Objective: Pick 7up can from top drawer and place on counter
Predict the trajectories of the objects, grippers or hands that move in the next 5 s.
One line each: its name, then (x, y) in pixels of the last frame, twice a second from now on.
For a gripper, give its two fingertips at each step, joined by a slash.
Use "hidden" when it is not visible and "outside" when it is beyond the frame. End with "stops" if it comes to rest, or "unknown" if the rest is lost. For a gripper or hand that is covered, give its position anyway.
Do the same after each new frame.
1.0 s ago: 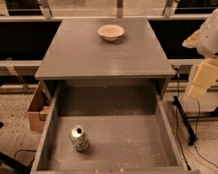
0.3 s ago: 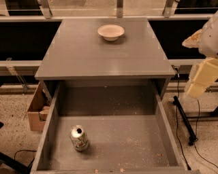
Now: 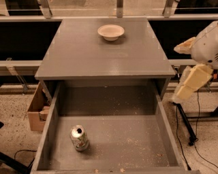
7up can: (79, 138) (79, 138) (79, 138) (79, 138) (79, 138) (79, 138) (79, 138) (79, 138) (79, 138) (75, 141) (73, 134)
white gripper with yellow fingers: (175, 49)/(175, 100) (159, 58)/(154, 104) (147, 67)/(139, 112) (147, 68)/(138, 114) (135, 82)/(125, 124) (118, 98)/(110, 139) (104, 108)/(97, 150) (94, 114)/(88, 153) (83, 120)/(80, 156) (75, 128)/(72, 149) (73, 121)/(69, 142)

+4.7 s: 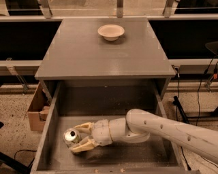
7up can: (74, 141) (73, 130) (77, 107) (84, 79) (92, 50) (96, 50) (99, 50) (100, 49) (100, 49) (102, 47) (102, 47)
white gripper with yellow fingers: (73, 128)/(70, 150) (73, 118)/(69, 139) (77, 95)/(72, 114) (84, 68)/(77, 82) (91, 41)/(84, 50) (96, 44)/(88, 51) (100, 46)/(93, 52) (100, 46)/(93, 52) (100, 46)/(93, 52) (105, 44)/(92, 55) (105, 31)/(89, 45)

